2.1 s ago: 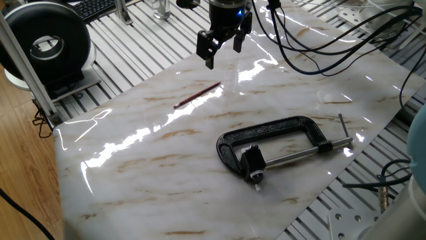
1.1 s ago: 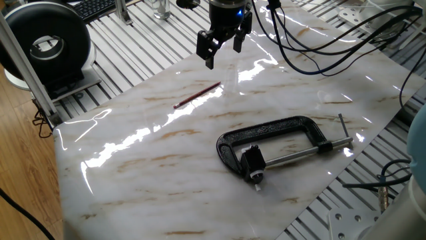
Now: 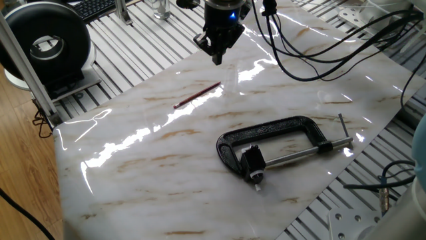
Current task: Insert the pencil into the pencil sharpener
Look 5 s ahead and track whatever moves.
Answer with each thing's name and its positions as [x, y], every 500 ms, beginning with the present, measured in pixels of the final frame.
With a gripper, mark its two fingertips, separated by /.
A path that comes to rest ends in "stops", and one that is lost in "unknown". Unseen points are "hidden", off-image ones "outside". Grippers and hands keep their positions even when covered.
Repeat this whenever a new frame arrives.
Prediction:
gripper: [215, 63]/[216, 63] [218, 61]/[218, 61] [206, 64]/[206, 63] [204, 75]/[204, 74] [208, 84]/[208, 83] [212, 87]/[213, 87] [212, 88]/[214, 85] [214, 89]/[216, 77] [204, 97]/[204, 84] [202, 98]/[200, 83] [196, 98]/[194, 82]

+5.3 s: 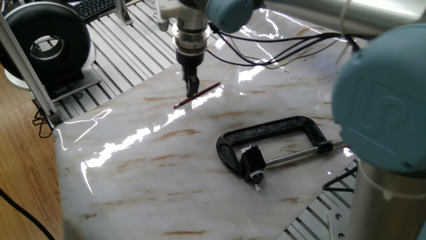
red pencil: [197, 95] [197, 95] [197, 95] [197, 95] [197, 95] [197, 95] [197, 95] [198, 95] [199, 95] [200, 93] [199, 85]
gripper: [188, 96]/[185, 81] [180, 95]/[174, 80] [181, 98]/[175, 84] [185, 101]/[179, 88] [185, 104]/[180, 92] [185, 104]/[180, 93] [185, 105]/[180, 94] [183, 105]/[181, 97] [183, 101]/[183, 101] [183, 95]/[183, 95] [187, 75]/[188, 74]

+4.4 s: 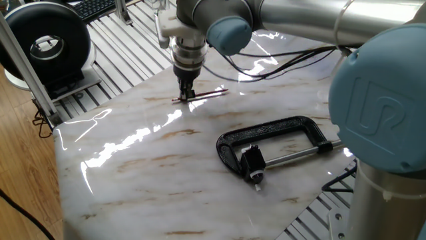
red pencil: [200, 95] [199, 87] [199, 79] [201, 75] [206, 79] [211, 83] [217, 83] [224, 84] [229, 86] [232, 86] [232, 87]
gripper: [183, 99]/[183, 98] [187, 80]/[187, 79] [185, 70]/[185, 69] [185, 67]/[185, 67] [193, 70]/[194, 70] [200, 73]/[200, 73] [201, 72]/[201, 72] [210, 72]/[210, 72] [215, 72]/[215, 72] stops

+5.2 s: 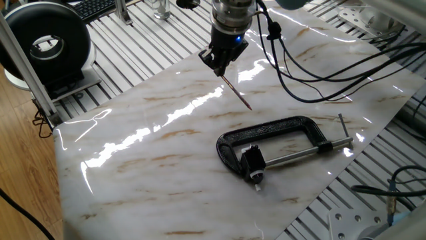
red pencil: [232, 87] [226, 93] [218, 105] [220, 109] [224, 111] [227, 111] [230, 112] [231, 111] [227, 112] [226, 114] [228, 117]
gripper: [217, 74]/[218, 74] [213, 81]/[213, 81] [206, 91]/[206, 91] [210, 95]/[210, 95] [213, 97]/[214, 96] [215, 98]/[215, 98] [218, 98]/[218, 98] [219, 97]/[220, 97] [215, 97]/[216, 97] [212, 101]/[212, 100] [214, 104]/[215, 104]

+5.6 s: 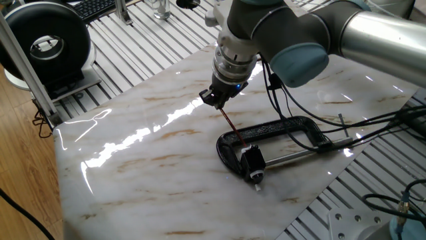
red pencil: [229, 121] [231, 123] [232, 125] [233, 127] [234, 129] [235, 130] [235, 131] [236, 131] [236, 132] stops
gripper: [217, 106]/[217, 106] [219, 108]/[219, 108] [220, 110]/[220, 109] [220, 111]/[221, 111] [221, 111]/[221, 111] [222, 113]/[222, 113] [223, 116]/[224, 115] [226, 117]/[226, 117] [226, 120]/[227, 119] [226, 122]/[226, 122] [228, 125]/[228, 125]

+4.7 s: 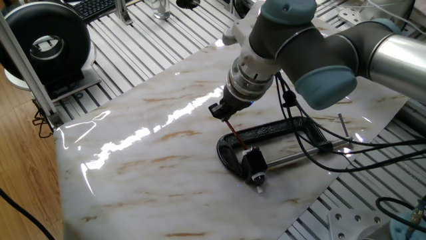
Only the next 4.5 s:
red pencil: [236, 134] [237, 136] [239, 138] [241, 141] [244, 144] [246, 145] [247, 146] stops
black pencil sharpener: [255, 167] [256, 167] [257, 168] [259, 170] [261, 171] [263, 172] [265, 173] stops
gripper: [227, 124]/[227, 124] [228, 126]/[228, 126] [230, 127]/[231, 127] [233, 131]/[233, 131] [237, 133]/[237, 133] [239, 135]/[239, 135] [240, 136]/[241, 135] [241, 136]/[241, 136] [237, 139]/[243, 135] [234, 145]/[246, 138]

